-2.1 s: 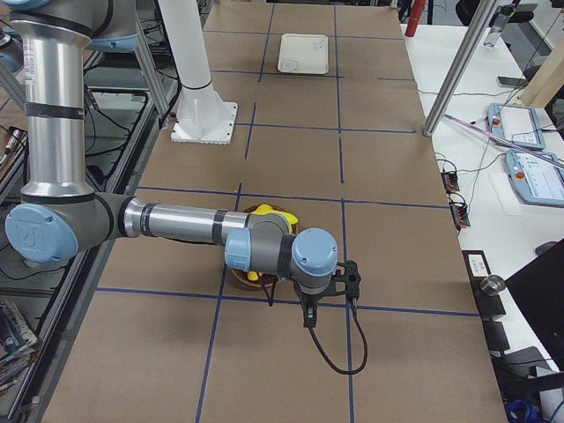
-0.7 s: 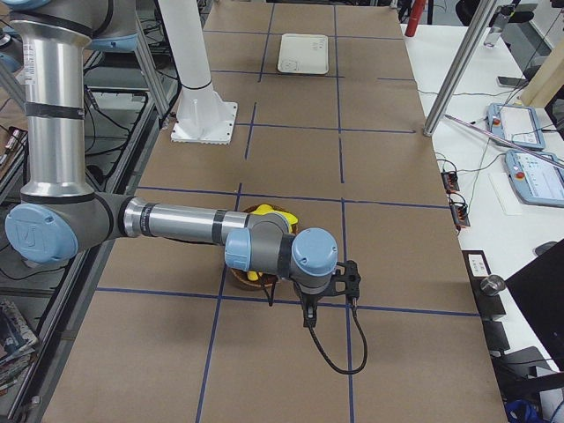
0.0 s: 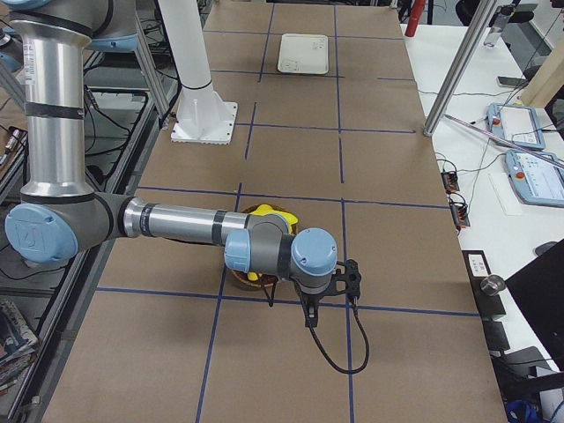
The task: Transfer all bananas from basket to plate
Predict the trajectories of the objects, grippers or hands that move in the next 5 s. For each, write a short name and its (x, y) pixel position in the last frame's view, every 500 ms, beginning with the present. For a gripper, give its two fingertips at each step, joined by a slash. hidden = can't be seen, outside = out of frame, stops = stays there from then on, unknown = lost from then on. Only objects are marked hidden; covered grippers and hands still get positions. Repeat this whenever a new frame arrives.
robot's right gripper: (309, 282)/(310, 316) (312, 277)/(315, 310) (310, 254)/(313, 285) (289, 219)/(290, 246) (267, 219)/(265, 245) (254, 227)/(254, 252) (247, 233)/(248, 257) (247, 237)/(248, 261) (248, 239)/(249, 262) (248, 241)/(249, 262) (248, 244)/(248, 259)

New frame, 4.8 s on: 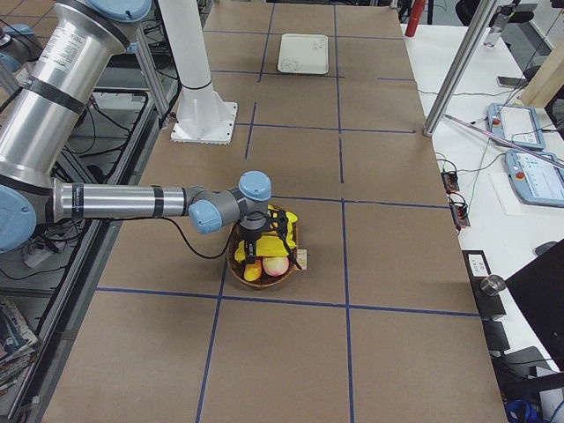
yellow banana: (263, 250) (262, 247) (260, 241) (272, 213) (290, 178) (305, 143) (310, 111) (309, 90) (303, 80) (300, 75) (297, 70)
robot's left gripper: outside outside outside outside outside outside (331, 2)/(328, 8) (335, 33)/(334, 34) (330, 48)/(331, 44) (319, 57)/(321, 49) (303, 62)/(303, 53)
robot's right gripper: (248, 243)/(249, 262) (247, 243)/(247, 254) (244, 233)/(245, 244) (249, 215)/(249, 226) (268, 182)/(269, 194) (294, 137)/(296, 148) (299, 104)/(300, 113) (295, 87)/(295, 97) (287, 78)/(287, 87) (281, 71)/(281, 80) (277, 65)/(278, 74)

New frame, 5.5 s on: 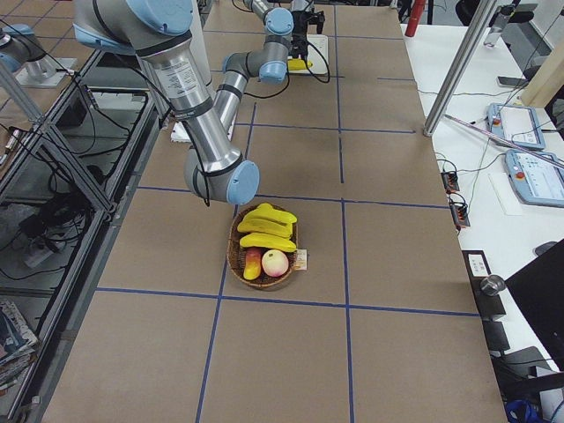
yellow banana: (294, 65) (293, 65) (292, 64) (294, 63) (304, 58) (314, 54) (313, 49) (307, 43) (302, 38) stops
robot's left gripper: (294, 66)/(295, 56) (291, 70)/(292, 61) (291, 70)/(291, 66) (291, 70)/(292, 66) (299, 72)/(300, 69) (319, 64)/(322, 63) (315, 47)/(318, 49) (306, 41)/(309, 43) (304, 40)/(306, 43) (306, 39)/(308, 42) (309, 37)/(312, 42)
robot's right gripper: (276, 63)/(277, 73) (275, 61)/(276, 71) (274, 62)/(275, 71) (273, 58)/(275, 74) (274, 51)/(276, 74) (288, 64)/(289, 86) (295, 77)/(295, 99) (297, 81)/(296, 103) stops

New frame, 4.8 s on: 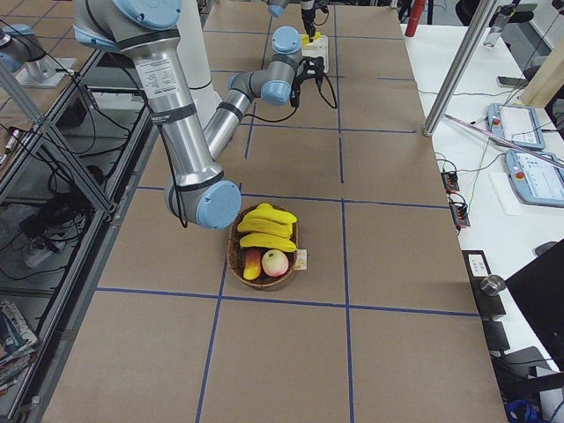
robot's left gripper: (308, 40)/(310, 43) (311, 32)/(315, 39) (314, 26)/(318, 32) (319, 24)/(324, 30) (321, 26)/(326, 31) (320, 31)/(326, 36) stops
robot's right gripper: (298, 82)/(297, 104) (298, 85)/(297, 107) (294, 112)/(291, 133) (284, 146)/(277, 167) (273, 166)/(270, 183) (271, 181)/(271, 196) (267, 192)/(267, 208) (261, 200)/(262, 216) (259, 205)/(259, 219) (258, 211)/(257, 222) (257, 212)/(257, 221)

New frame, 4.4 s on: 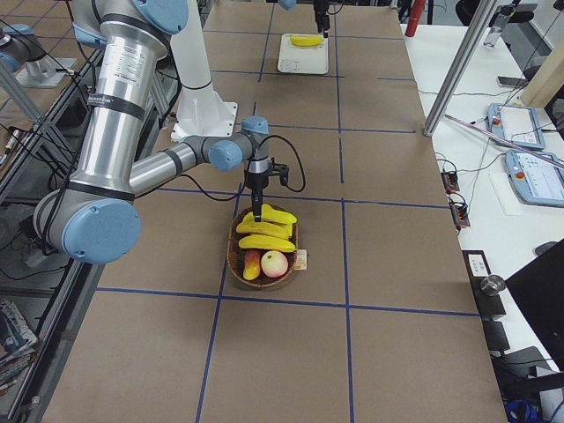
yellow banana: (271, 216) (270, 214) (269, 212) (269, 211) (270, 196) (278, 158) (287, 117) (289, 93) (289, 77) (285, 72) (285, 72)
robot's left gripper: (319, 34)/(325, 39) (320, 34)/(325, 39) (319, 34)/(325, 39) (319, 34)/(325, 39) (319, 34)/(325, 39) (322, 35)/(327, 40) (327, 38)/(330, 40) (316, 54)/(320, 50) (308, 62)/(312, 53) (294, 70)/(297, 61) (286, 76)/(289, 67)
robot's right gripper: (258, 209)/(258, 222) (257, 212)/(257, 221) (258, 211)/(257, 218) (257, 206)/(256, 212) (257, 190)/(257, 197) (266, 152)/(266, 161) (273, 111)/(275, 120) (277, 82)/(279, 91) (271, 71)/(273, 80) (269, 68)/(271, 76) (269, 67)/(271, 76)

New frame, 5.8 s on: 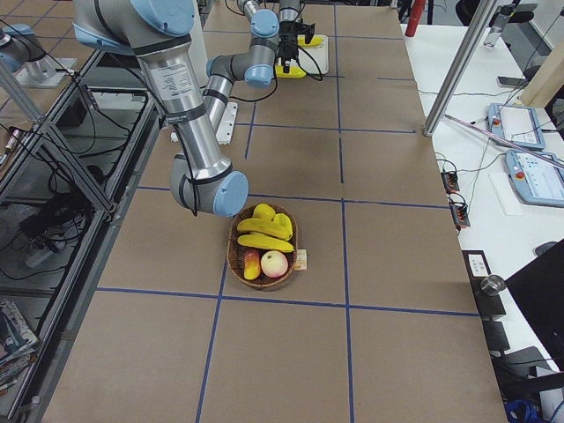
yellow banana: (285, 72) (296, 69) (306, 65) (312, 55) (312, 40) (309, 40) (307, 43) (305, 45) stops
robot's left gripper: (285, 77)/(286, 74) (286, 77)/(287, 74) (303, 76)/(305, 75) (317, 59)/(319, 60) (316, 41)/(317, 43) (311, 38)/(313, 41) (310, 41)/(312, 43) (307, 44)/(308, 47) (305, 43)/(308, 47) (306, 38)/(311, 45) (309, 37)/(312, 43)
robot's right gripper: (269, 67)/(271, 76) (267, 59)/(272, 80) (272, 60)/(276, 82) (279, 71)/(282, 93) (285, 90)/(287, 111) (288, 96)/(289, 117) (288, 97)/(289, 118) (289, 98)/(290, 119) (290, 98)/(290, 119) (292, 104)/(292, 125) (295, 138)/(292, 159)

